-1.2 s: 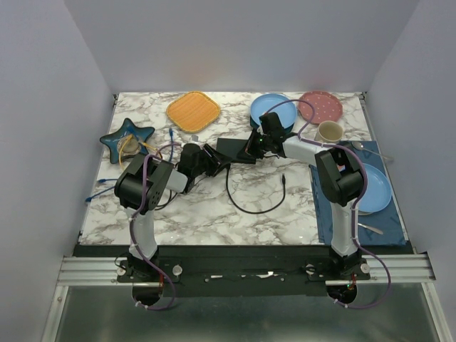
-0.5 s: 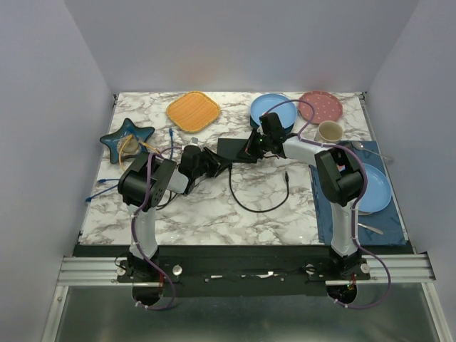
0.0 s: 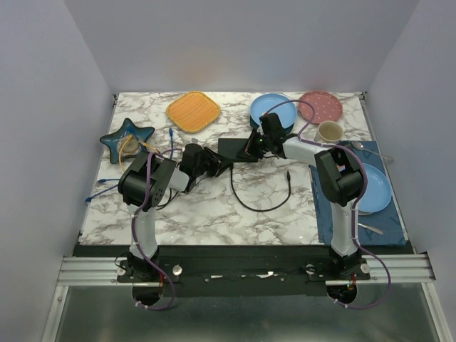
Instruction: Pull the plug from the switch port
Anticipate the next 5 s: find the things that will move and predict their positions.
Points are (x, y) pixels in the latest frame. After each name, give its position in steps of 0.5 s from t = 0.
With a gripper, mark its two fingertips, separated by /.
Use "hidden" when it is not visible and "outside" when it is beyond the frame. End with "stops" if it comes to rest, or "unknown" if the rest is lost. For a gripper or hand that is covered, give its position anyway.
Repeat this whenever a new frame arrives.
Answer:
black cable with plug: (260, 192) (261, 191) (261, 191) (259, 191) (224, 189) (190, 187) (157, 185) stops
robot's left gripper: (229, 165)/(232, 160) (231, 162)/(231, 162) (231, 162)/(231, 162) (230, 164)/(230, 164) (225, 173)/(225, 173) (185, 118)/(185, 118) (117, 131)/(127, 113) (154, 128)/(164, 113) (199, 149)/(202, 146) (208, 150)/(212, 146) (215, 150)/(219, 146)
robot's right gripper: (238, 156)/(238, 156) (238, 156)/(238, 156) (243, 166)/(243, 166) (239, 165)/(239, 165) (240, 163)/(240, 163) (246, 155)/(249, 156) (257, 172)/(260, 172) (260, 171)/(261, 171) (265, 148)/(265, 148) (262, 150)/(262, 150) (261, 153)/(261, 153)

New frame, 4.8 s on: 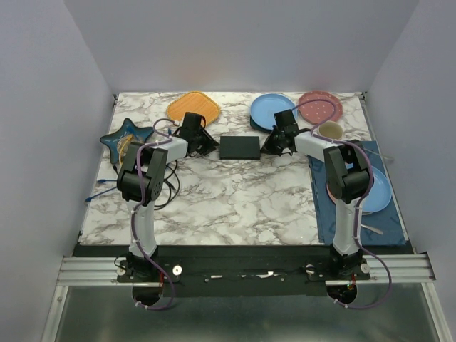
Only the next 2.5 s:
black network switch: (239, 148) (238, 158) (234, 178) (234, 182) stops
robot's left gripper: (215, 148)/(218, 145) (214, 158)/(217, 154) (209, 180)/(213, 176) (193, 175)/(209, 165) (178, 191)/(196, 181) (177, 185)/(196, 175)
robot's right gripper: (261, 152)/(261, 152) (259, 161)/(259, 161) (256, 189)/(256, 189) (257, 166)/(267, 167) (249, 184)/(271, 176) (254, 188)/(277, 179)

